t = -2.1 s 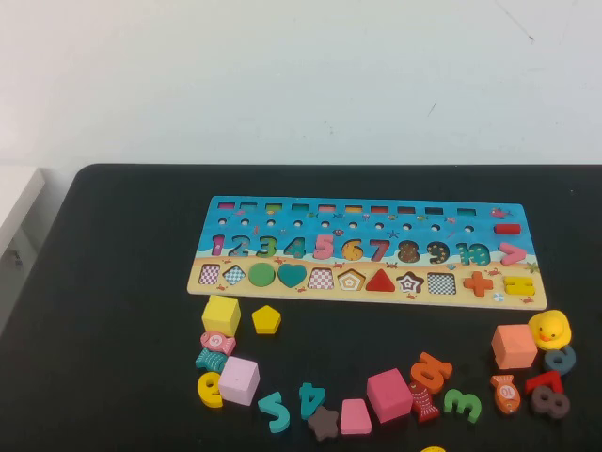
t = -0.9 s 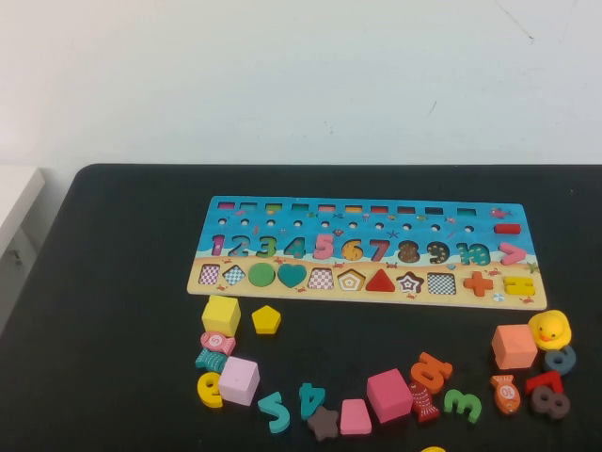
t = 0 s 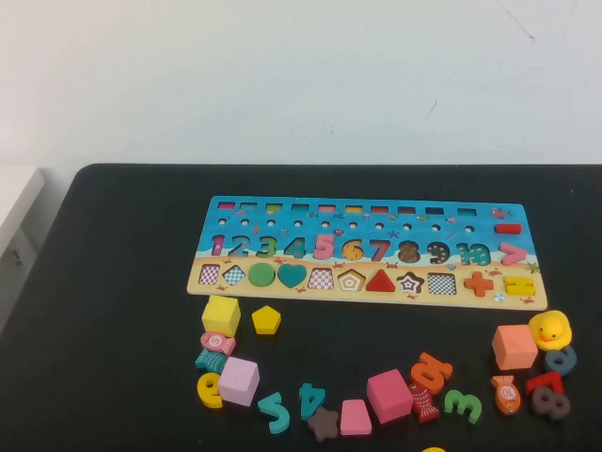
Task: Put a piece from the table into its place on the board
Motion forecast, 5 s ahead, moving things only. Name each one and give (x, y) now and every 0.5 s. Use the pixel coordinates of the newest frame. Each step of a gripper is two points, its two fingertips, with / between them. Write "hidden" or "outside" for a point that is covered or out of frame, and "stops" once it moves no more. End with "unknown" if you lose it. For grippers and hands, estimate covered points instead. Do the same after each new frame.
yellow pentagon piece: (267, 319) (267, 319) (267, 319) (267, 319) (267, 319) (272, 315) (284, 304) (317, 276) (351, 270) (355, 279) (354, 278)
black robot gripper: outside outside (120, 258)/(126, 235) (275, 278)/(291, 261) (285, 310)/(312, 303) (262, 315)/(291, 324) (274, 301)/(300, 309) (306, 273)/(331, 279) (339, 269)/(363, 274) (343, 279)/(368, 285) (342, 277)/(367, 283)

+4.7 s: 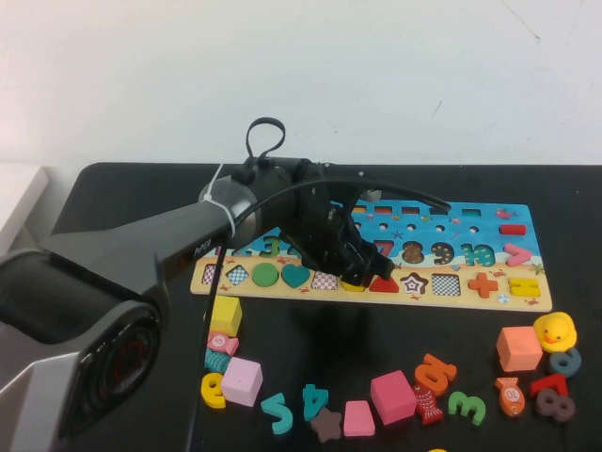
black robot gripper: (341, 278)/(367, 284) (342, 276)/(367, 282) (343, 278)/(367, 285) (343, 278)/(367, 286) (343, 276)/(369, 284) (346, 259)/(376, 264) (321, 133)/(361, 144) outside outside outside outside

